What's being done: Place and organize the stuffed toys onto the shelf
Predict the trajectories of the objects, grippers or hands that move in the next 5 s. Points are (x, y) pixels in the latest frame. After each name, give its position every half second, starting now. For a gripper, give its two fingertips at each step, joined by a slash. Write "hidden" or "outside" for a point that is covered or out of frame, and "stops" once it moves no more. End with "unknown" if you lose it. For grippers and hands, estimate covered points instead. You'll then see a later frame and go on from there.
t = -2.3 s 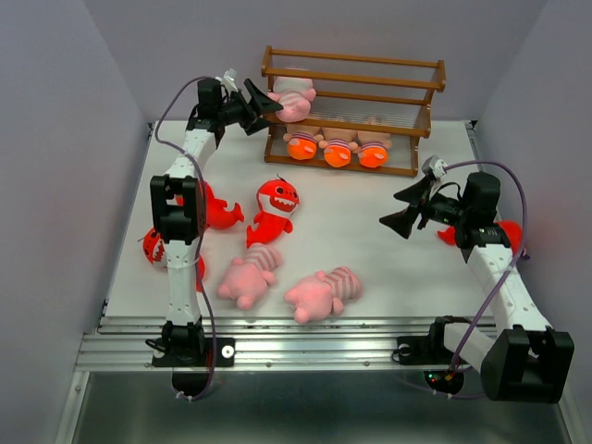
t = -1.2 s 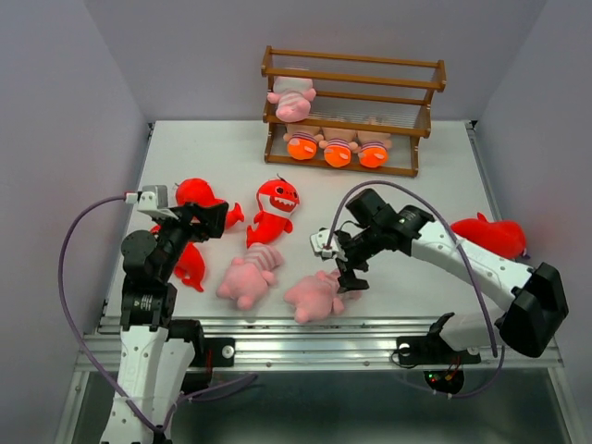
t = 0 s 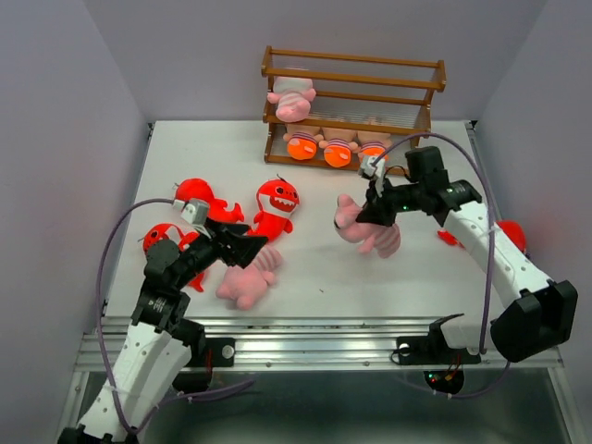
pink striped plush frog: (366, 228) (373, 209) (376, 213) (379, 204) (365, 199) (361, 200) (370, 201) (376, 203) (369, 207) (359, 206) (355, 204)
robot's left gripper: (248, 225)/(266, 235) (323, 240)/(341, 257) (365, 225)/(380, 249) (388, 224)/(391, 227) (371, 219)/(371, 220) (352, 226)/(353, 227) (371, 224)/(371, 224) (375, 225)/(376, 226) (327, 224)/(342, 235) (328, 243)/(342, 257) (336, 240)/(356, 258)
robot's right gripper: (355, 219)/(355, 218) (370, 194)/(370, 194) (375, 199)/(374, 198) (375, 193)/(375, 192) (376, 192)/(377, 184) (379, 196)/(392, 178) (374, 206)/(391, 188) (384, 195)/(384, 195) (380, 194)/(380, 194) (368, 193)/(368, 193) (365, 190)/(365, 190)

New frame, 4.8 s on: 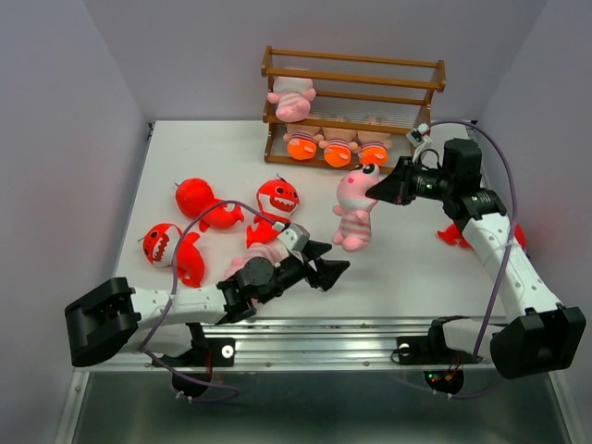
pink striped plush frog: (356, 205) (353, 202) (354, 199) (343, 176) (343, 145) (351, 127) (346, 115) (340, 106) (334, 98) stops
robot's left gripper: (332, 244)/(349, 260) (335, 229)/(357, 245) (347, 226)/(347, 226) (329, 208)/(329, 208) (332, 159)/(333, 159) (342, 146)/(343, 147) (338, 127)/(339, 127) (337, 113)/(338, 113) (331, 108)/(333, 108) (330, 108)/(331, 108) (323, 107)/(339, 110)
robot's right gripper: (366, 192)/(366, 192) (364, 188)/(364, 188) (364, 190)/(364, 190) (369, 185)/(385, 183) (380, 212)/(400, 200) stops

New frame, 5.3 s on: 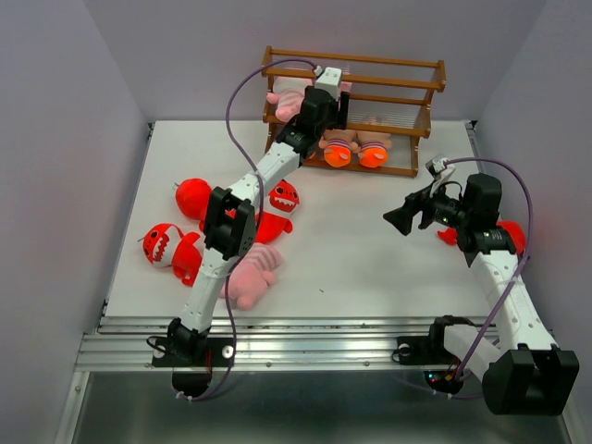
pink striped plush frog: (250, 276) (250, 276) (250, 276) (250, 276) (250, 276) (250, 276) (263, 278) (295, 278) (343, 282) (347, 278) (342, 268)
robot's left gripper: (323, 107)/(344, 111) (325, 96)/(352, 101) (325, 92)/(353, 99) (269, 170)/(296, 175) (238, 243)/(262, 233) (226, 268)/(248, 254) (246, 281)/(251, 278) (283, 278)/(283, 278) (333, 277)/(333, 277) (340, 268)/(340, 268) (339, 251)/(340, 251)
robot's right gripper: (383, 214)/(404, 198) (384, 214)/(404, 198) (384, 214)/(404, 198) (377, 232)/(389, 210) (376, 236)/(387, 214) (376, 236)/(387, 214) (376, 236)/(387, 214) (373, 257)/(376, 229) (365, 287)/(358, 255) (358, 275)/(356, 261) (354, 267)/(354, 258)

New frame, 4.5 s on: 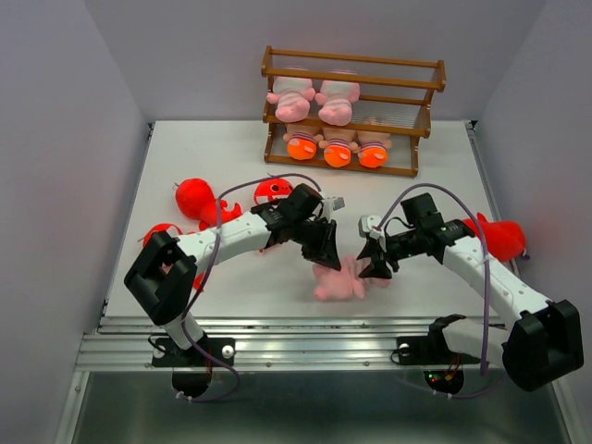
pink striped plush frog: (347, 278) (342, 268) (345, 263) (350, 234) (348, 209) (348, 188) (352, 182) (357, 180) (355, 185) (342, 209) (341, 230)
robot's left gripper: (340, 268)/(340, 268) (339, 251)/(340, 251) (329, 198)/(343, 205) (292, 233)/(306, 237) (324, 232)/(338, 235) (354, 208)/(368, 211) (355, 210)/(370, 212) (369, 204)/(378, 205) (370, 209)/(370, 209) (345, 229)/(345, 229) (340, 260)/(340, 260)
robot's right gripper: (358, 275)/(356, 261) (354, 267)/(354, 258) (360, 257)/(360, 251) (366, 224)/(367, 221) (365, 187)/(366, 187) (367, 189)/(366, 191) (371, 183)/(371, 184) (376, 184)/(375, 185) (377, 186)/(374, 191) (371, 195)/(373, 191) (372, 213)/(383, 196)

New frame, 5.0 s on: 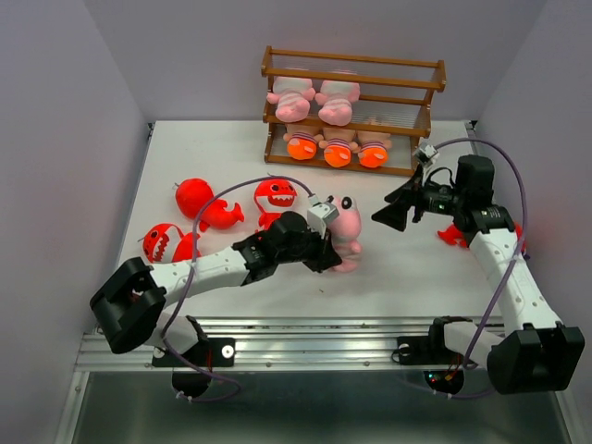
pink striped plush frog: (341, 231) (358, 236) (362, 230) (368, 219) (369, 211) (369, 210) (363, 212) (353, 201) (374, 171) (394, 141) (396, 126)
robot's left gripper: (341, 260)/(341, 260) (357, 261)/(357, 261) (347, 253)/(362, 265) (344, 251)/(359, 260) (353, 245)/(365, 251) (355, 242)/(356, 243) (348, 243)/(349, 243) (343, 231)/(343, 231) (366, 196)/(366, 196) (383, 165)/(384, 165) (388, 147)/(389, 147)
robot's right gripper: (371, 215)/(383, 199) (359, 231)/(366, 219) (366, 222)/(366, 222) (377, 207)/(377, 207) (378, 201)/(378, 201) (379, 199)/(379, 199) (378, 206)/(383, 199) (397, 197)/(422, 192) (415, 194)/(444, 193) stops

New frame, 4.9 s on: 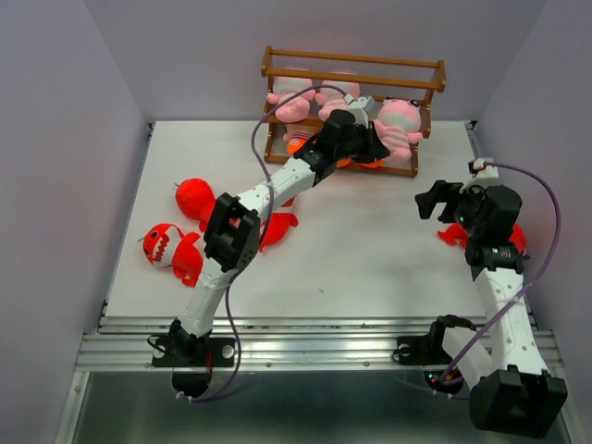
pink striped plush frog: (397, 130) (392, 118) (391, 115) (395, 116) (399, 117) (396, 113) (393, 109) (394, 111) (392, 112) stops
robot's left gripper: (388, 152)/(388, 152) (386, 135)/(387, 135) (381, 129)/(382, 129) (378, 130)/(388, 128) (380, 129)/(386, 128) (384, 121)/(386, 121) (380, 114)/(382, 113) (377, 116)/(388, 110) (370, 123)/(390, 114) (367, 109)/(389, 101) (338, 117)/(366, 117)
robot's right gripper: (416, 195)/(446, 194) (412, 196)/(441, 194) (411, 196)/(439, 193) (411, 196)/(439, 193) (410, 198)/(438, 195) (410, 199)/(438, 195) (410, 198)/(438, 195) (411, 198)/(439, 195) (412, 198)/(440, 195) (412, 198)/(441, 195) (404, 206)/(431, 195)

